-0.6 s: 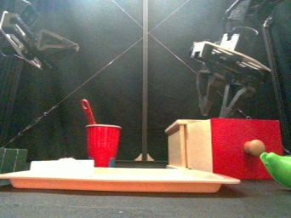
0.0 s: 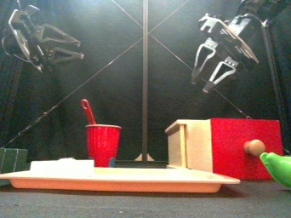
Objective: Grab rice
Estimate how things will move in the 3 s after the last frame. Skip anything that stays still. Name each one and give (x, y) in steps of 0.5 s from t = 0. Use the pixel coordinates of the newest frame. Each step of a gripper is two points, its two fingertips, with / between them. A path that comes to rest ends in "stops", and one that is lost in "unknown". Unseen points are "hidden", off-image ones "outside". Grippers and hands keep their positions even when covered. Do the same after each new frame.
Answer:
robot's left gripper: (81, 55)/(73, 39) (88, 71)/(87, 52) (104, 78)/(108, 53) (102, 93)/(118, 80) (81, 118)/(109, 111) (72, 139)/(105, 134) (63, 152)/(96, 151)
robot's right gripper: (191, 76)/(206, 88) (198, 42)/(205, 61) (214, 47)/(218, 67) (219, 46)/(221, 66) (224, 53)/(227, 72) (225, 56)/(229, 75) (226, 56)/(229, 75)

